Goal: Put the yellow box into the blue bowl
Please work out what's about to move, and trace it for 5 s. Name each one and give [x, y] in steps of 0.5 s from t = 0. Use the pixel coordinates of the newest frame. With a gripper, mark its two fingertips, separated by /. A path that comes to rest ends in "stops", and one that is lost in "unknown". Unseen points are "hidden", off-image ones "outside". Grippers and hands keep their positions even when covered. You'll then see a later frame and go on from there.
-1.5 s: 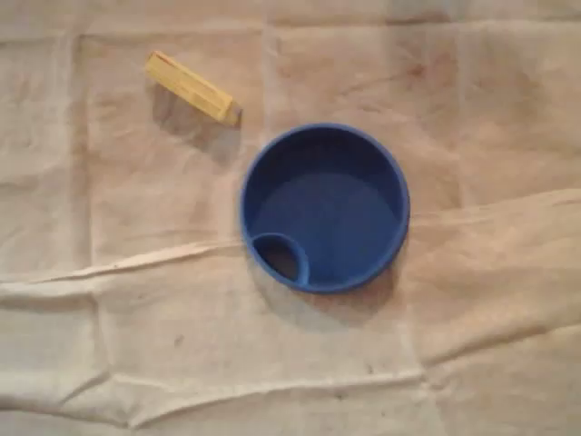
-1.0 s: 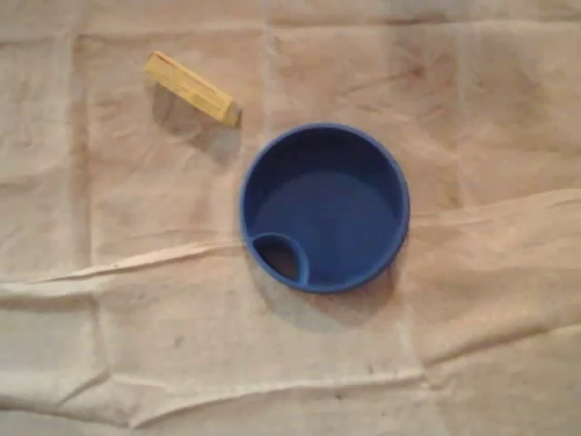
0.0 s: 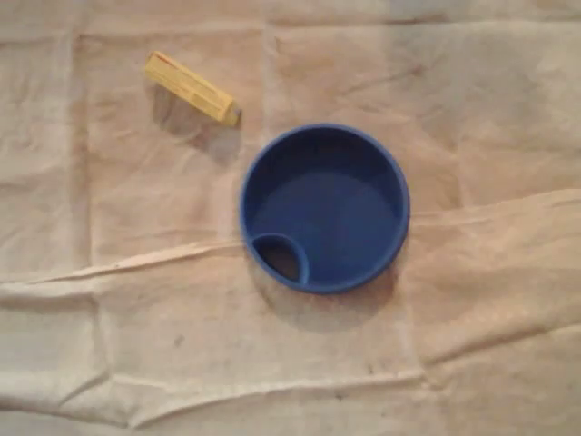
black robot gripper: outside outside outside outside outside [196, 33]/[200, 25] [180, 64]/[185, 55] [174, 85]/[183, 63] [165, 134]/[188, 64] [181, 140]/[202, 71] [198, 151]/[217, 81]

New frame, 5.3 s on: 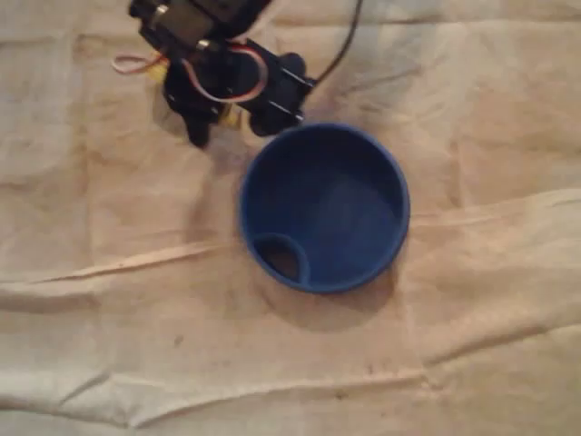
yellow box: [192, 88] [192, 88] [192, 88] [187, 84] [181, 80] [169, 70] [157, 57] [236, 106] [298, 159] [297, 187] [300, 181]
black robot gripper: [201, 147]/[220, 81] [207, 141]/[223, 83] [207, 142]/[223, 83] [202, 129]/[217, 81] [198, 116]/[210, 80] [189, 101]/[199, 75] [183, 90]/[192, 66] [267, 134]/[273, 108] [333, 180]/[337, 155] [330, 207]/[334, 181] [333, 201]/[337, 174]

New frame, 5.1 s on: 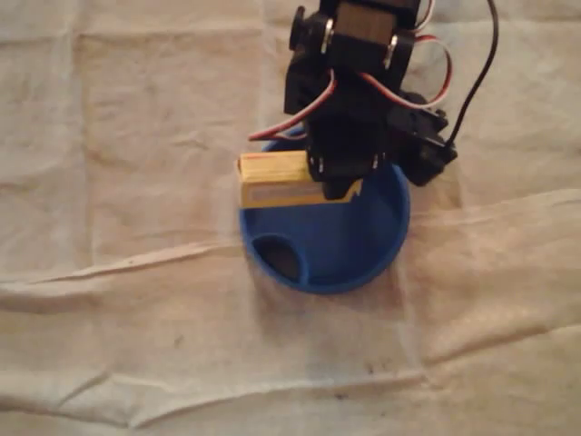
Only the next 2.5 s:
yellow box: [300, 178] [316, 195] [331, 211] [343, 224] stops
black robot gripper: [334, 198]/[338, 172] [332, 158]/[336, 127] [330, 118]/[334, 83] [328, 86]/[332, 47] outside outside

